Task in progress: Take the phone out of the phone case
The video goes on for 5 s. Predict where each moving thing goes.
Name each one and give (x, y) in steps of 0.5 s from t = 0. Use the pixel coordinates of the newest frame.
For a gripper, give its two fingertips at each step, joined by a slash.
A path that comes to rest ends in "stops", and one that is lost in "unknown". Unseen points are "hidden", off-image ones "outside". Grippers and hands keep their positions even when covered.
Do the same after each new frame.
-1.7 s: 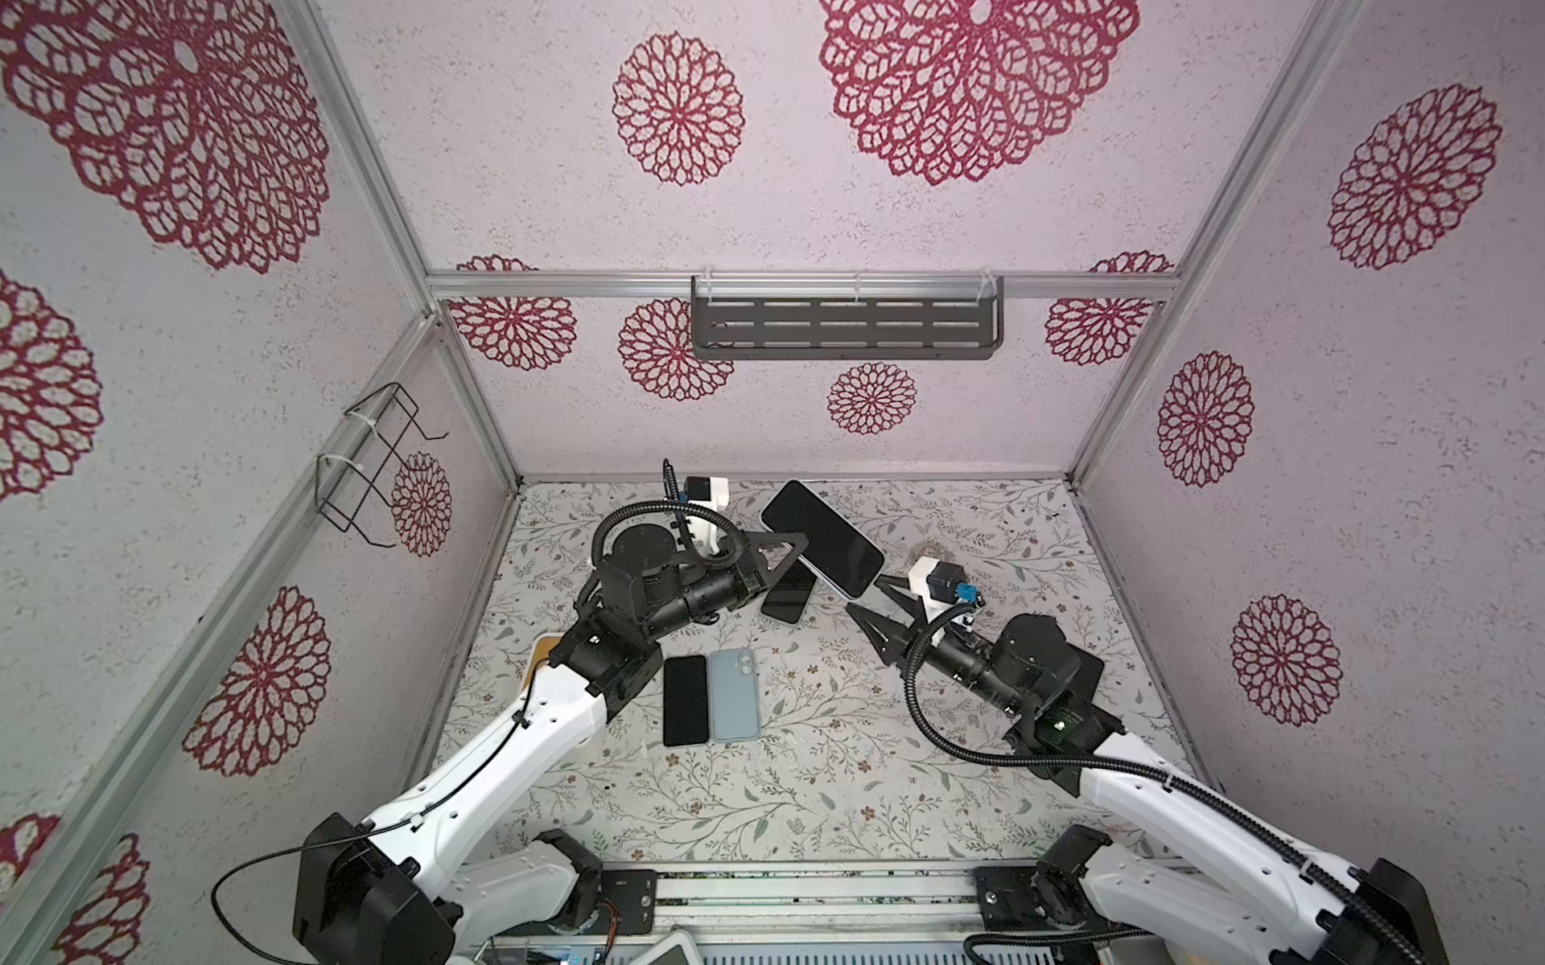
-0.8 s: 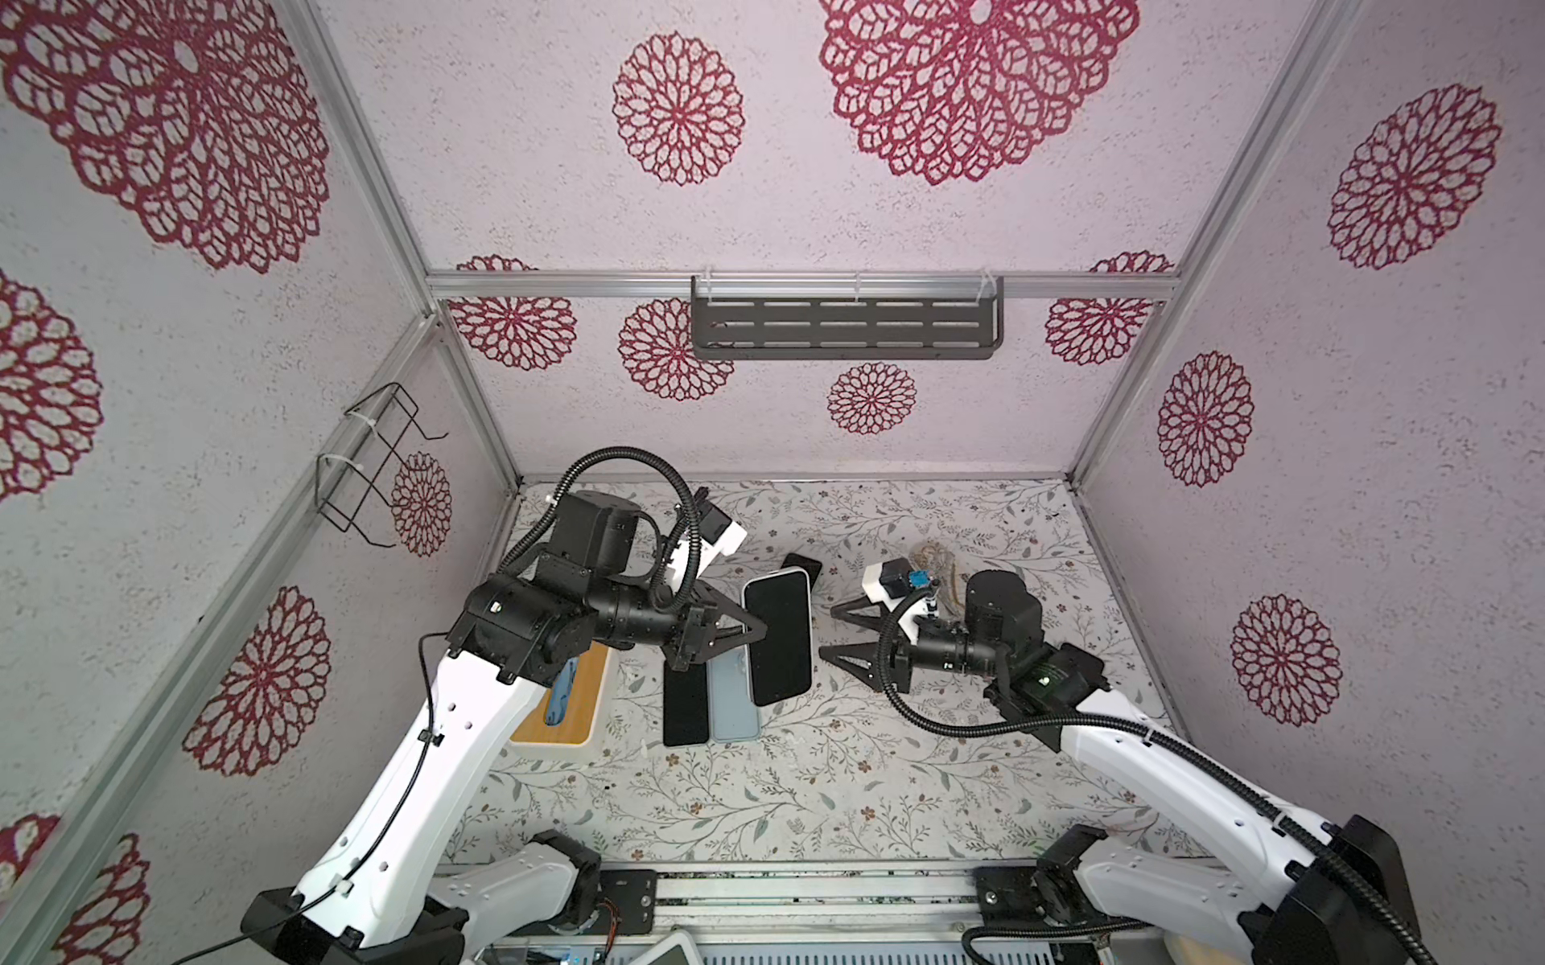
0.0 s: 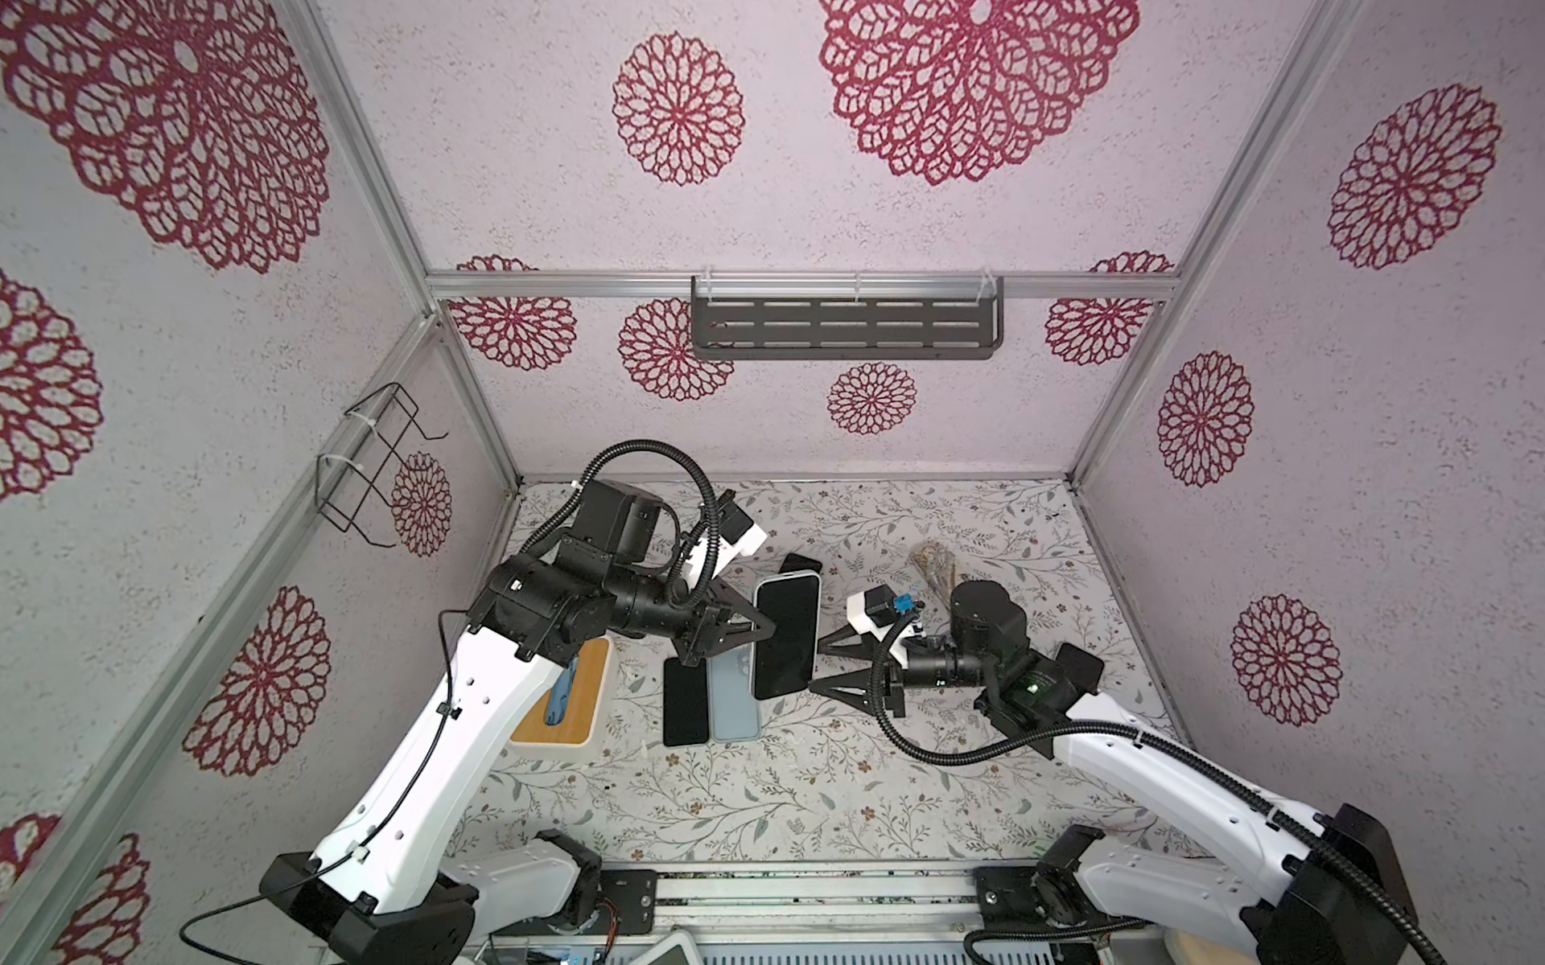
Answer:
black phone with glossy screen: (785, 637) (786, 634) (787, 630) (791, 630) (797, 622) (807, 604) (812, 598) (811, 587) (818, 570) (826, 555) (829, 556)
light blue phone case: (785, 637) (786, 634) (787, 630) (791, 630) (797, 622) (807, 604) (812, 598) (811, 587) (818, 570) (826, 555) (829, 556)
robot's left gripper: (770, 625)/(773, 630) (771, 620)/(775, 626) (772, 620)/(776, 626) (775, 622)/(778, 628) (784, 603)/(787, 607) (803, 573)/(806, 575) (805, 569)/(808, 570) (794, 561)/(796, 563) (790, 537)/(792, 537) (801, 531)/(802, 531) (807, 531)/(807, 531)
robot's right gripper: (809, 687)/(810, 651) (807, 695)/(807, 670) (808, 696)/(808, 664) (808, 686)/(807, 674) (808, 680)/(808, 671) (805, 672)/(805, 664) (811, 678)/(815, 654) (822, 686)/(833, 642) (838, 663)/(840, 641) (833, 651)/(835, 642) (847, 638)/(847, 631)

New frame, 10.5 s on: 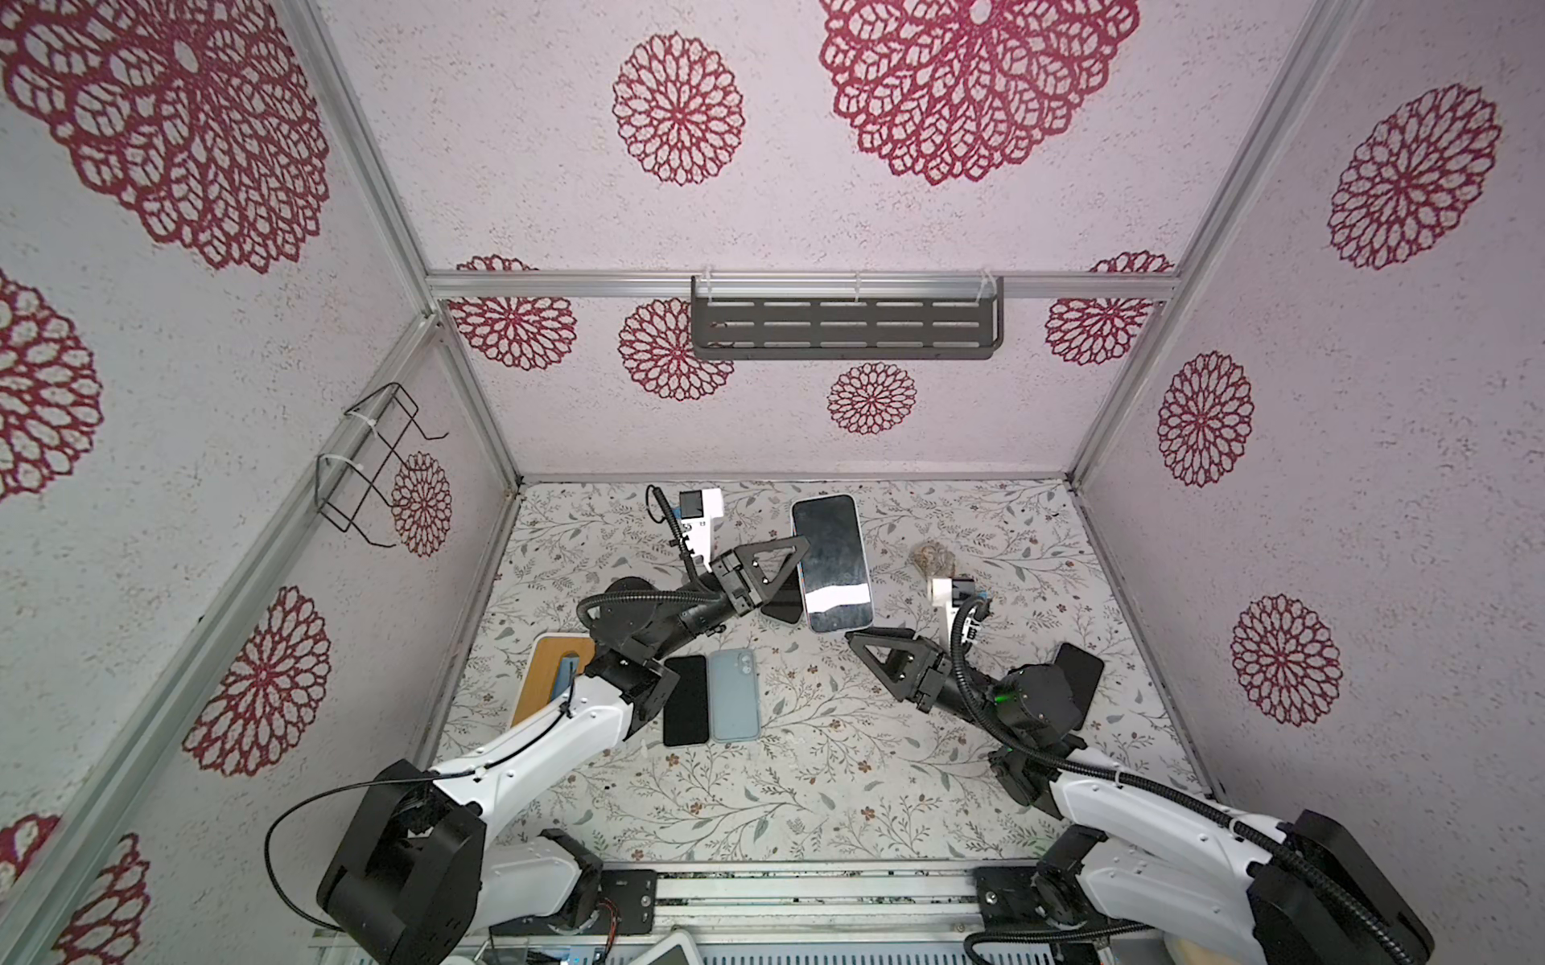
black phone with glossy screen: (833, 562) (833, 562) (835, 565) (834, 565) (833, 565) (833, 565) (839, 577) (846, 594) (853, 613) (859, 647) (865, 659)
light blue phone case: (833, 562) (833, 562) (835, 565) (834, 565) (833, 565) (833, 565) (839, 577) (846, 594) (853, 613) (859, 647) (865, 659)
robot's left gripper: (806, 542)/(806, 541) (806, 542)/(806, 541) (808, 543)/(808, 543) (810, 544)/(810, 544) (806, 549)/(807, 549) (807, 550)/(808, 550) (820, 562)/(820, 562) (823, 564)/(823, 564) (831, 597)/(833, 595) (833, 628)/(843, 615) (797, 602)/(837, 591)
robot's right gripper: (851, 641)/(847, 632) (849, 641)/(845, 632) (847, 639)/(844, 632) (850, 636)/(847, 628) (851, 634)/(847, 628) (852, 633)/(849, 628) (857, 624)/(855, 620) (867, 623)/(864, 620) (871, 657)/(871, 658) (874, 682)/(875, 683) (882, 690)/(883, 691)

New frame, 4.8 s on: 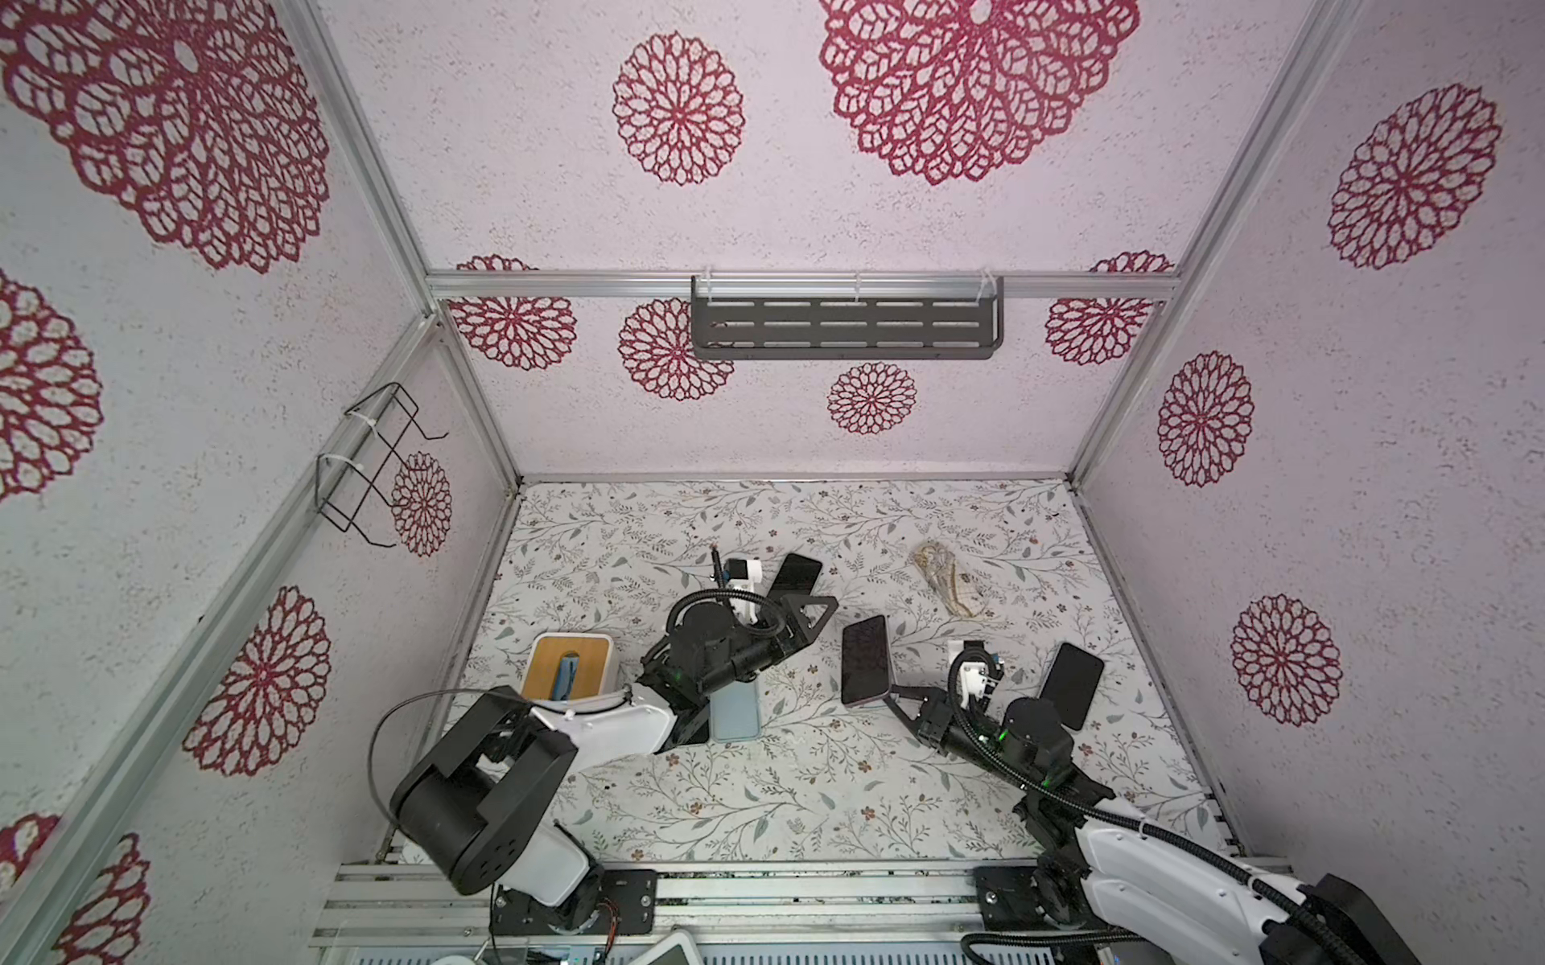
black phone with glossy screen: (864, 659) (867, 659) (872, 659) (876, 660) (878, 662) (873, 663) (864, 663) (850, 664) (821, 671) (811, 683) (809, 685)
light blue phone case: (864, 659) (867, 659) (872, 659) (879, 660) (886, 662) (892, 663) (895, 663) (899, 665) (898, 673) (884, 671) (876, 673)
robot's left gripper: (807, 620)/(834, 602) (845, 629)/(905, 668) (843, 669)/(885, 717) (854, 665)/(889, 708) (866, 664)/(887, 692) (875, 674)/(881, 683) (871, 670)/(876, 676) (845, 656)/(850, 662) (826, 675)/(830, 681) (819, 680)/(822, 686) (816, 685)/(819, 691)
robot's right gripper: (880, 690)/(882, 692) (884, 689)/(885, 691) (885, 689)/(886, 690) (886, 689)/(887, 690) (888, 691)/(889, 693) (889, 691)/(890, 693) (891, 694)/(892, 696) (900, 702)/(901, 704) (907, 712)/(909, 714) (898, 712)/(901, 714) (893, 712)/(895, 714)

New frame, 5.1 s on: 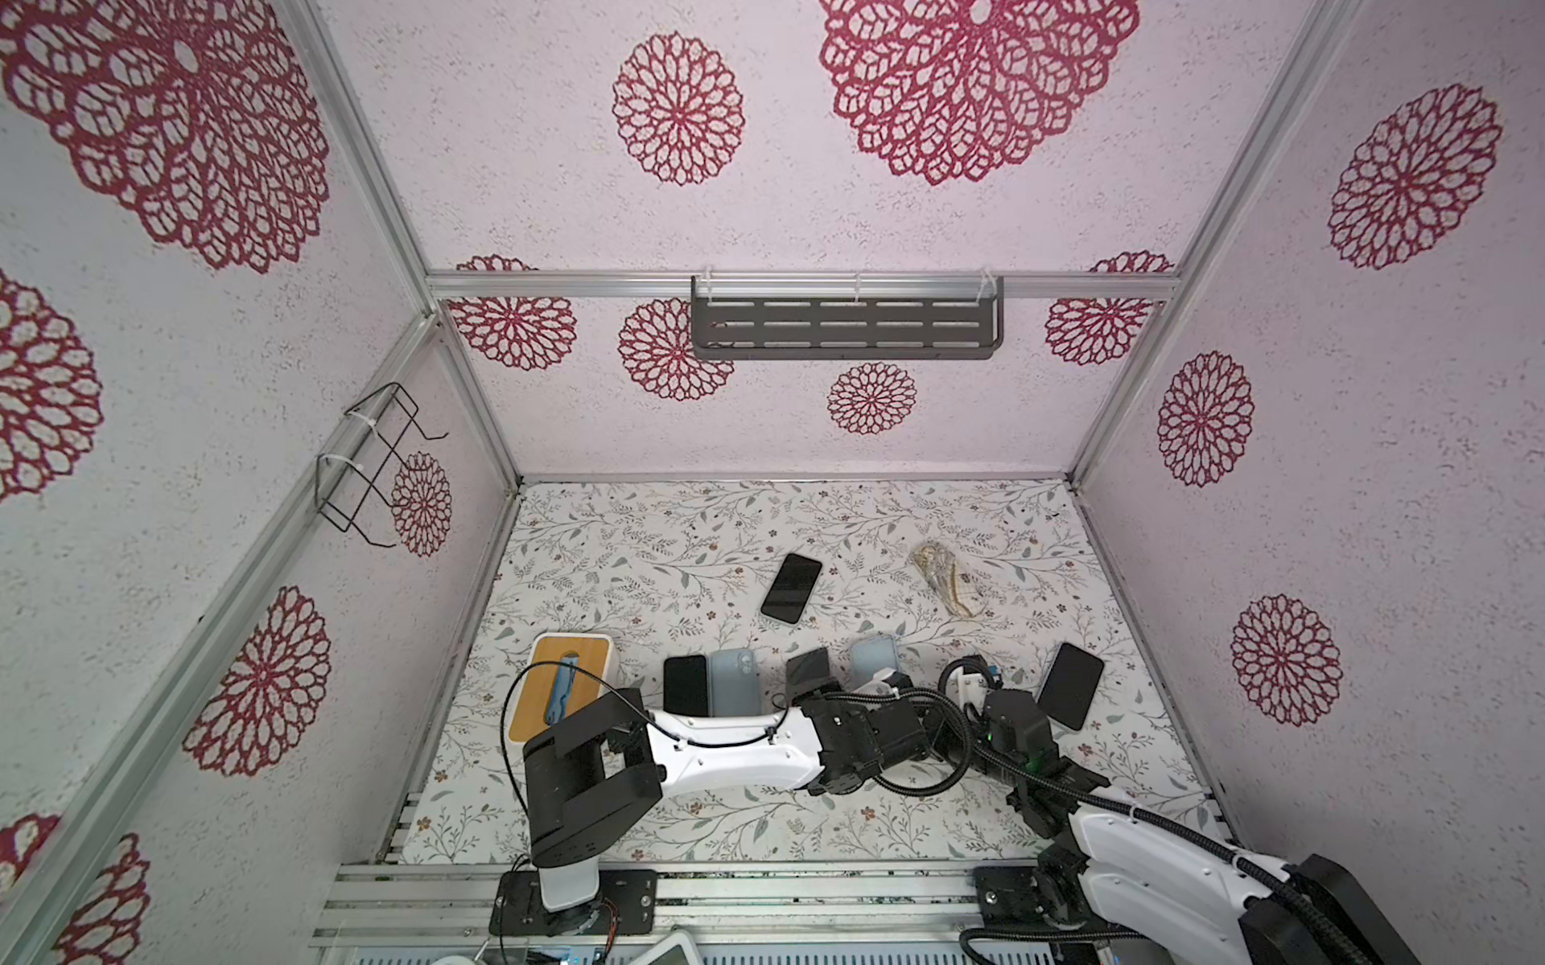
light blue phone case: (874, 673) (869, 675) (858, 674) (846, 673) (841, 674) (839, 675) (836, 675) stops
robot's left gripper: (818, 687)/(820, 693) (817, 691)/(820, 697) (812, 691)/(815, 697) (801, 699)/(804, 705) (798, 700)/(804, 717) (795, 703)/(807, 731) (788, 697)/(809, 744) (782, 693)/(820, 744) (732, 656)/(795, 688) (699, 641)/(766, 657) (728, 593)/(788, 606)
robot's right gripper: (892, 712)/(895, 714) (890, 716)/(893, 719) (879, 702)/(882, 705) (864, 702)/(867, 704) (854, 697)/(856, 700) (853, 699)/(855, 701) (850, 701)/(853, 704) (846, 703)/(848, 706) (842, 710)/(844, 713) (832, 706)/(849, 723) (854, 695)/(891, 714)

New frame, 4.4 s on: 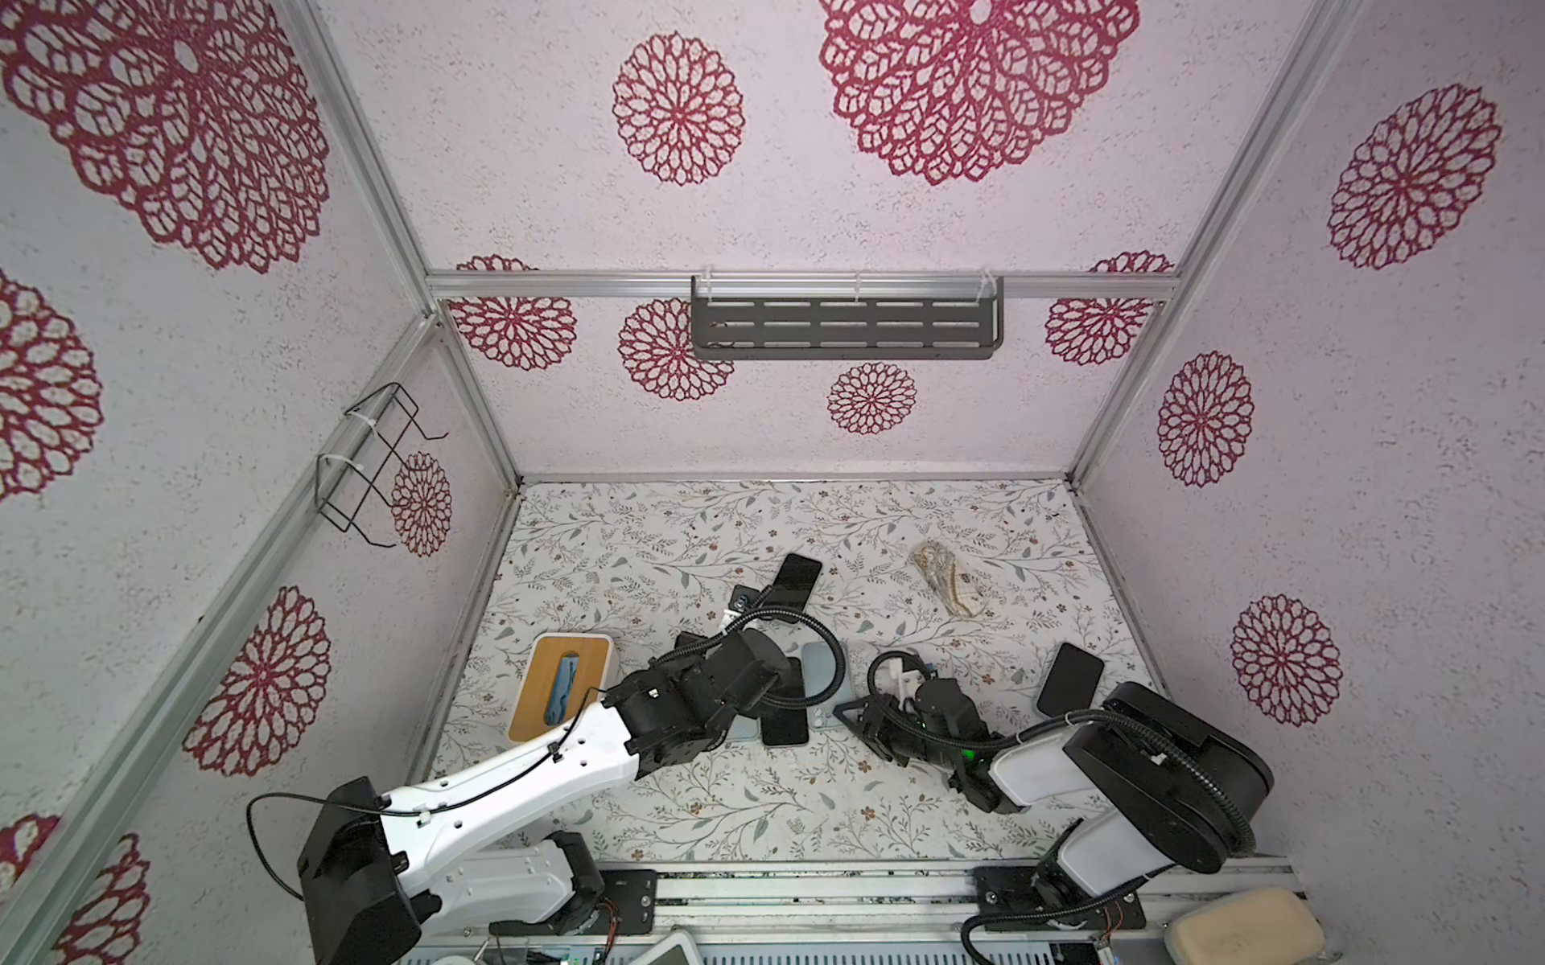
robot's left gripper: (706, 644)/(773, 663) (718, 600)/(781, 612) (756, 580)/(809, 591) (755, 589)/(805, 599) (765, 577)/(814, 589) (773, 572)/(823, 589) (779, 574)/(816, 587) (780, 584)/(811, 587) (764, 573)/(815, 577) (765, 580)/(816, 594) (760, 589)/(810, 605)
robot's right gripper: (835, 711)/(846, 722) (844, 700)/(878, 722) (878, 698)/(923, 713) (879, 702)/(924, 716) (876, 698)/(921, 712) (874, 695)/(918, 708) (880, 685)/(923, 700) (868, 666)/(907, 680) (851, 648)/(886, 661) stops

